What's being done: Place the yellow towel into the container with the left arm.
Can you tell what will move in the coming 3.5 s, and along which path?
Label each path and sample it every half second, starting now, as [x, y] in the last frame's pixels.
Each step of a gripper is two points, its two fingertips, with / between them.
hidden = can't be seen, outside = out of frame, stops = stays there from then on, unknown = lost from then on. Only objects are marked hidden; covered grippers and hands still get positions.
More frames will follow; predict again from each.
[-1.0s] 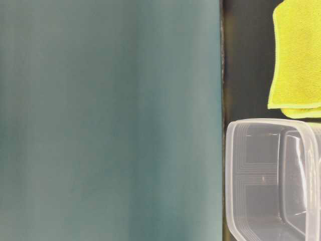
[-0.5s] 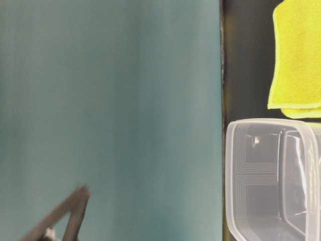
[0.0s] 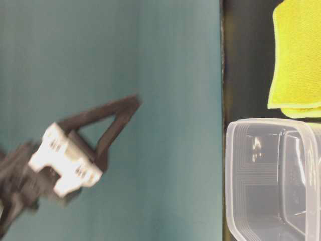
yellow towel: [300, 58] [300, 58] [300, 58] [288, 44] [182, 140] [185, 185] [204, 187] [221, 187]
black robot gripper: [139, 101]/[136, 98] [272, 46]/[269, 42] [320, 41]/[320, 39] [285, 21]/[282, 18] [166, 137]/[164, 135] [168, 195]/[165, 192] [185, 198]/[181, 192] [198, 200]/[192, 191]

